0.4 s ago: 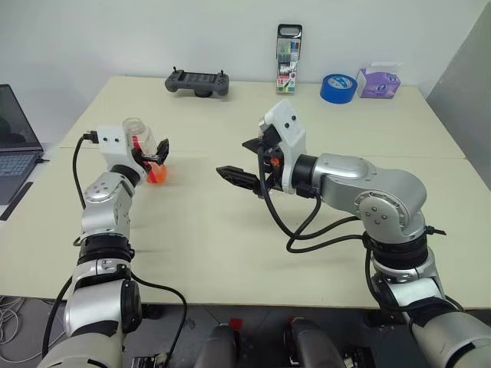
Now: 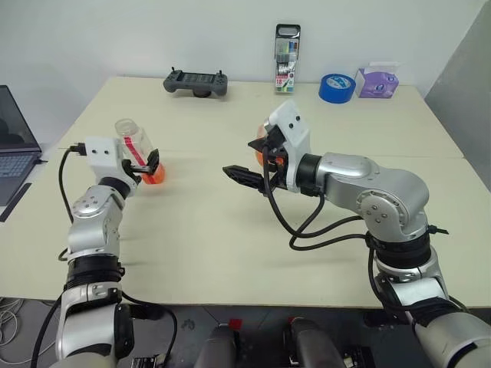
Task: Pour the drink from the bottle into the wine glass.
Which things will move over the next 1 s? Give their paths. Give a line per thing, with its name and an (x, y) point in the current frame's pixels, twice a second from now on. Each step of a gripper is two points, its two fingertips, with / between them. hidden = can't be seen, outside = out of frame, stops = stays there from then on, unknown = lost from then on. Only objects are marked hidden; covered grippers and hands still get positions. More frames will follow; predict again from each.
left gripper: (117, 150)/(157, 149) (104, 159)/(140, 166) (118, 124)/(146, 146)
right gripper: (248, 144)/(222, 169) (262, 140)/(239, 165) (321, 132)/(302, 159)

